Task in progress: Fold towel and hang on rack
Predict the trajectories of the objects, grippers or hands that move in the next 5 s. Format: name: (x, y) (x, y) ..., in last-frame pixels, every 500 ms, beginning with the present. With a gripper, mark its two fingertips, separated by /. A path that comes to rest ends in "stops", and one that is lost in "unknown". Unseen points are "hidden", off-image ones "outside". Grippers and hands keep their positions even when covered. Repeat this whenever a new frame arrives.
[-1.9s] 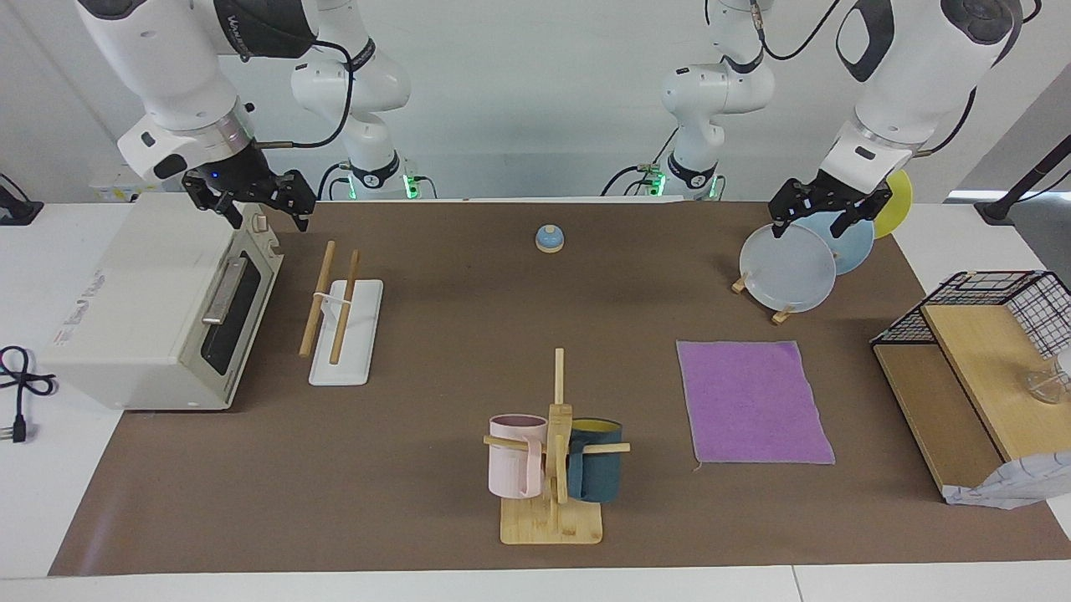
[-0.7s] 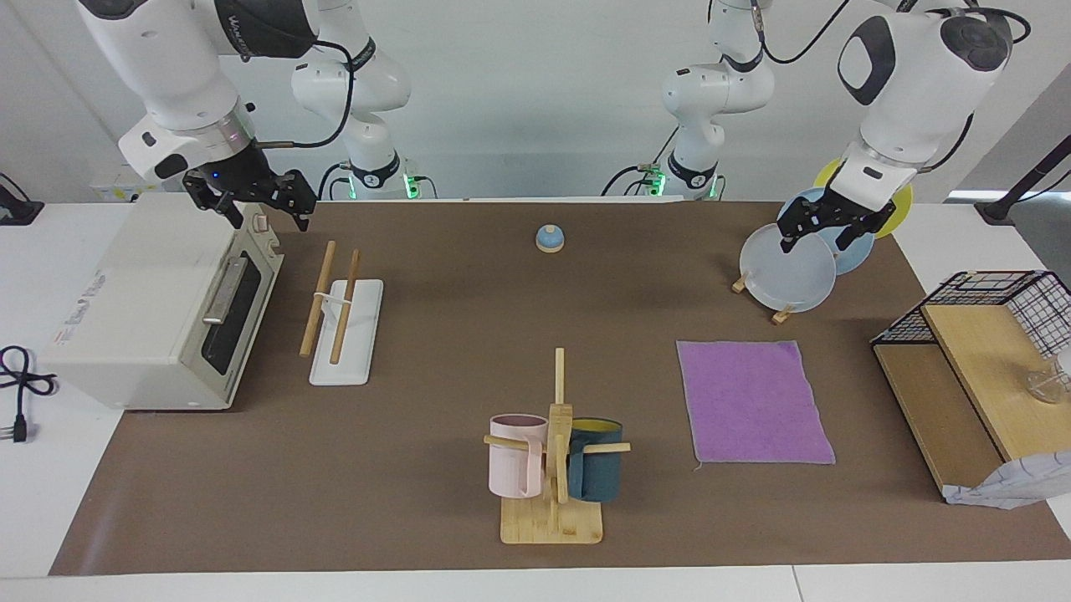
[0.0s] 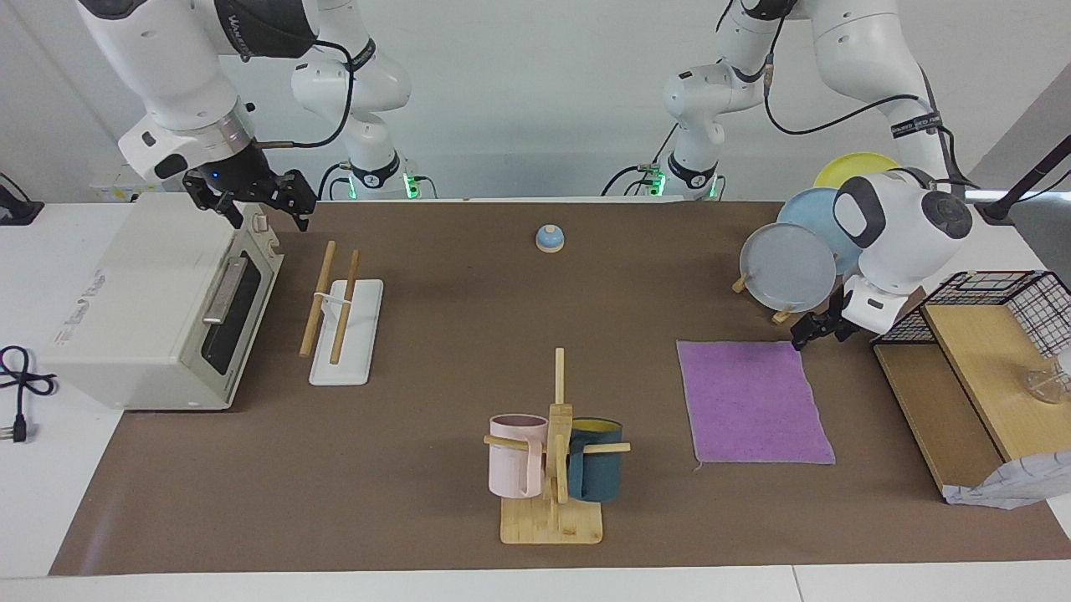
purple and grey towel: (753, 401) (753, 401) (753, 401) (753, 401) (753, 401) (753, 401) (743, 405) (715, 396) stops
robot's left gripper: (798, 348)/(838, 339) (791, 355)/(825, 347) (782, 358)/(810, 350) (786, 358)/(802, 354) (793, 357)/(794, 356) (792, 359)/(793, 359) (728, 352)/(729, 352) (689, 348)/(690, 349) (677, 344)/(708, 348) (702, 343)/(749, 346) (734, 351)/(775, 355)

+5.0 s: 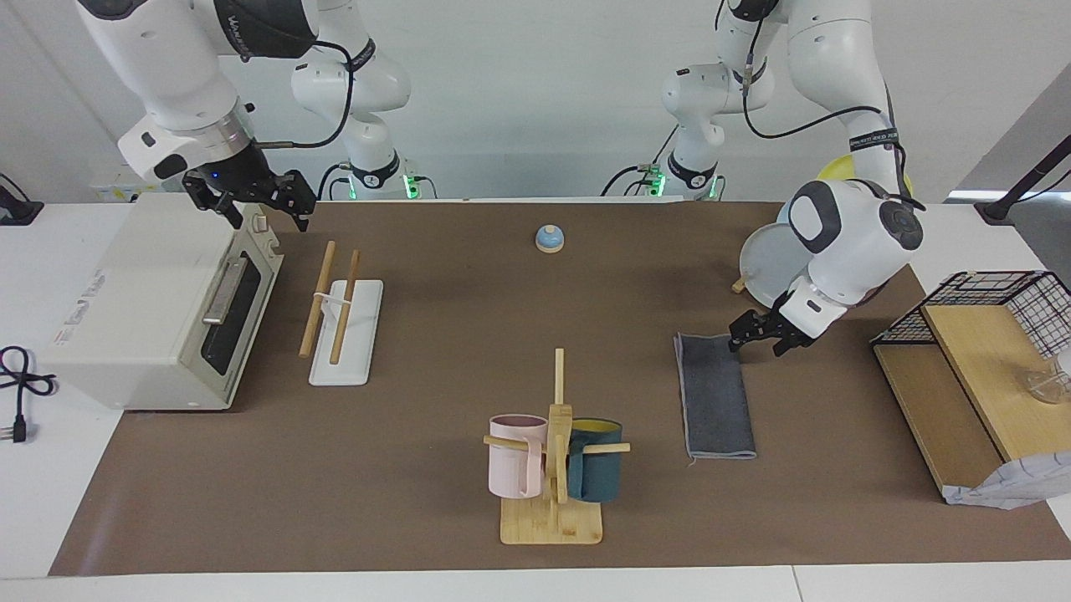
purple and grey towel: (716, 396) (716, 396) (716, 396) (716, 396) (716, 396) (716, 396) (715, 396) (719, 396) (711, 372) (674, 334) (623, 310)
robot's left gripper: (734, 352)/(775, 355) (723, 371)/(760, 374) (721, 372)/(756, 374) (717, 372)/(749, 374) (717, 371)/(745, 373) (716, 371)/(743, 373) (722, 372)/(724, 372) (726, 370)/(727, 370) (723, 350)/(724, 350) (679, 327)/(679, 326) (630, 293)/(630, 292)

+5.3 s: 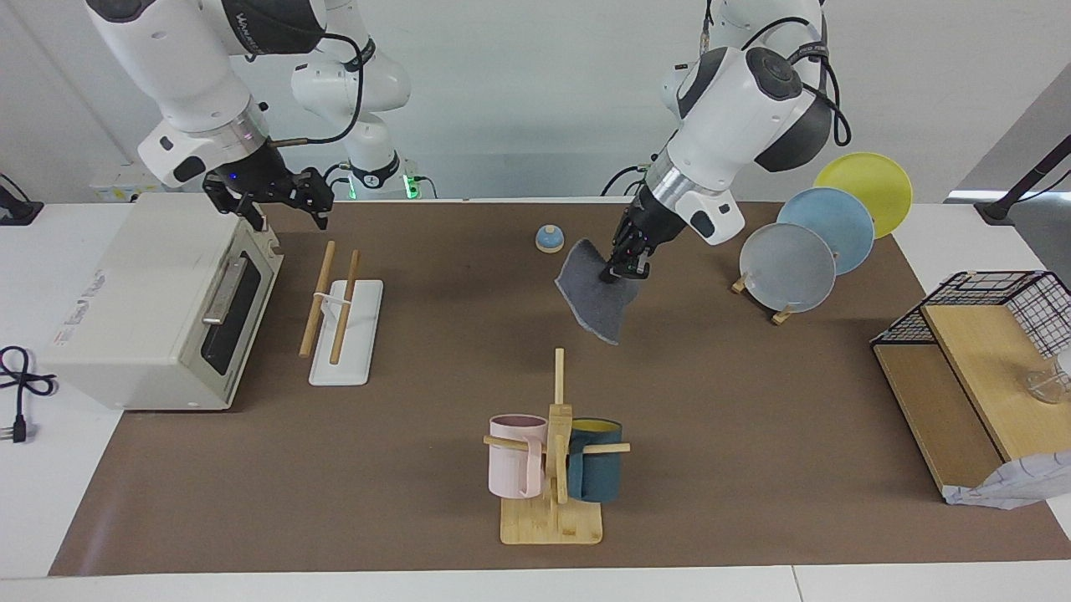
purple and grey towel: (596, 291) (555, 282) (537, 276) (521, 269) (510, 262) (510, 261) (499, 266) (458, 284) (396, 299) (342, 299) (323, 296)
robot's left gripper: (606, 280)/(605, 279) (567, 269)/(566, 267) (551, 265)/(551, 263) (528, 249)/(527, 248) (512, 242)/(511, 240) (512, 241)/(511, 240) (512, 244)/(507, 236) (531, 261)/(514, 224) (628, 311)/(621, 274) (725, 333)/(730, 300) (758, 317)/(789, 298)
robot's right gripper: (265, 226)/(324, 225) (383, 224)/(418, 231) (448, 211)/(454, 238) (484, 236)/(487, 267) (508, 244)/(514, 270) (507, 259)/(509, 263) (497, 261)/(498, 262) (465, 275)/(466, 275) (395, 293)/(396, 294) (326, 287)/(327, 287) (298, 284)/(299, 284)

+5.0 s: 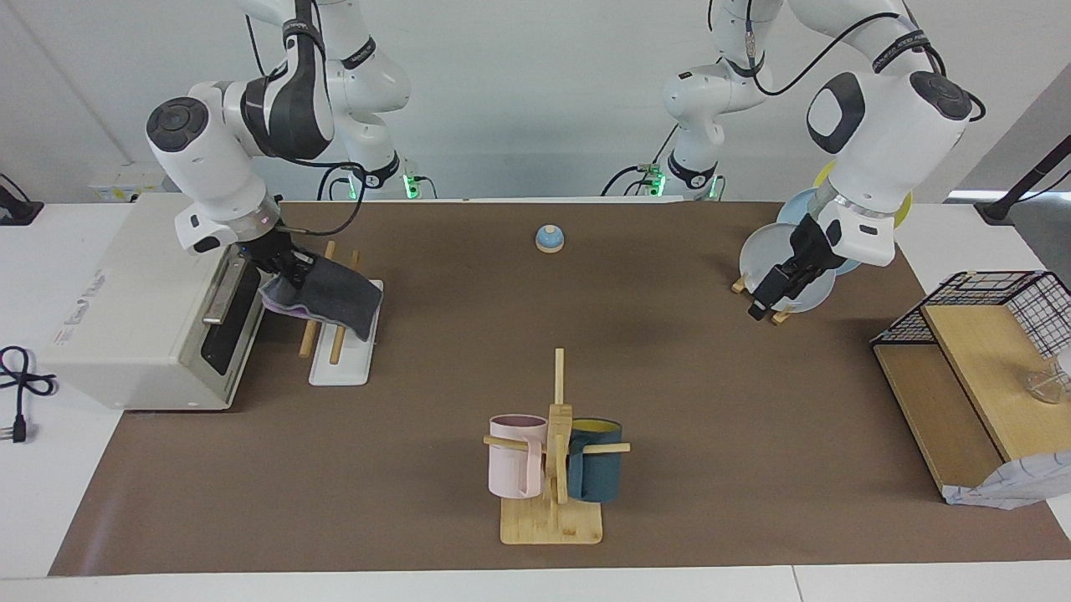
robot's left gripper: (758, 316)/(790, 297) (772, 274)/(822, 266) (767, 235)/(819, 232) stops
robot's right gripper: (298, 284)/(299, 284) (288, 283)/(289, 284) (288, 283)/(289, 283) (277, 282)/(286, 283) (250, 277)/(297, 280) (253, 258)/(307, 259) (244, 238)/(300, 239) (235, 228)/(292, 231) stops

